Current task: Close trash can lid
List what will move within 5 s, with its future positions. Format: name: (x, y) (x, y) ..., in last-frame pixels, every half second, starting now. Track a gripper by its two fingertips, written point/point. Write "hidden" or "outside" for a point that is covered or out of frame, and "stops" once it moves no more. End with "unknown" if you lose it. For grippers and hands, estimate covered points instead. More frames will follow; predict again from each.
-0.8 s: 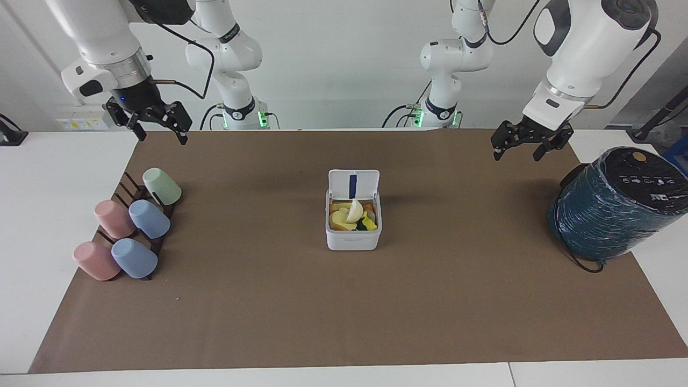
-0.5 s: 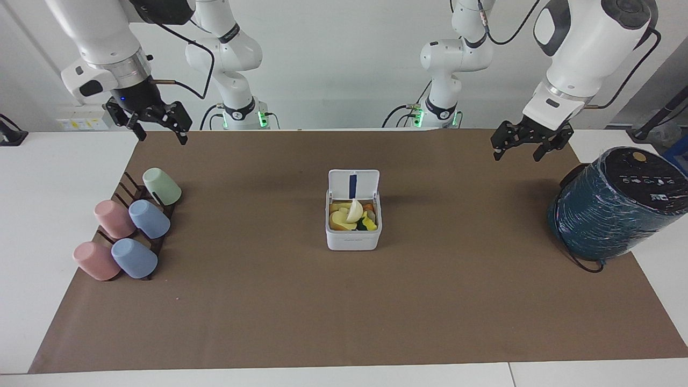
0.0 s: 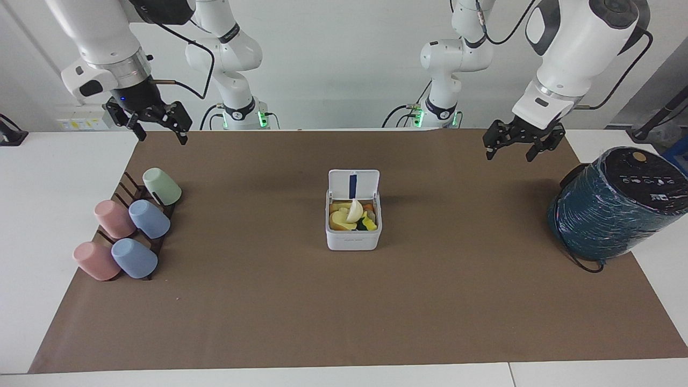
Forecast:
white trash can lid: (354, 185) (354, 185) (354, 185) (354, 185) (354, 186) (353, 192) (353, 201) (353, 208) stops
robot's left gripper: (492, 157)/(529, 158) (449, 153)/(486, 154) (399, 146)/(430, 146) (382, 150)/(391, 150) (361, 162)/(366, 163) (356, 189)/(360, 189) (362, 205)/(364, 205) (357, 221)/(359, 221) (357, 223)/(358, 223) (357, 224)/(359, 224) (391, 219)/(392, 218)

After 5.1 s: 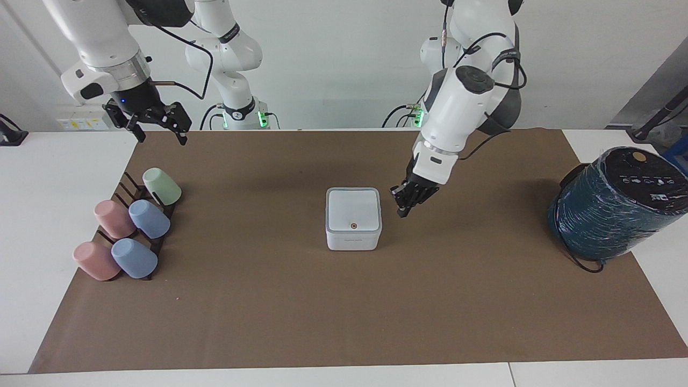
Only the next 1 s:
robot's left gripper: (403, 215)/(405, 214) (493, 177)/(497, 177) (520, 158)/(540, 157)

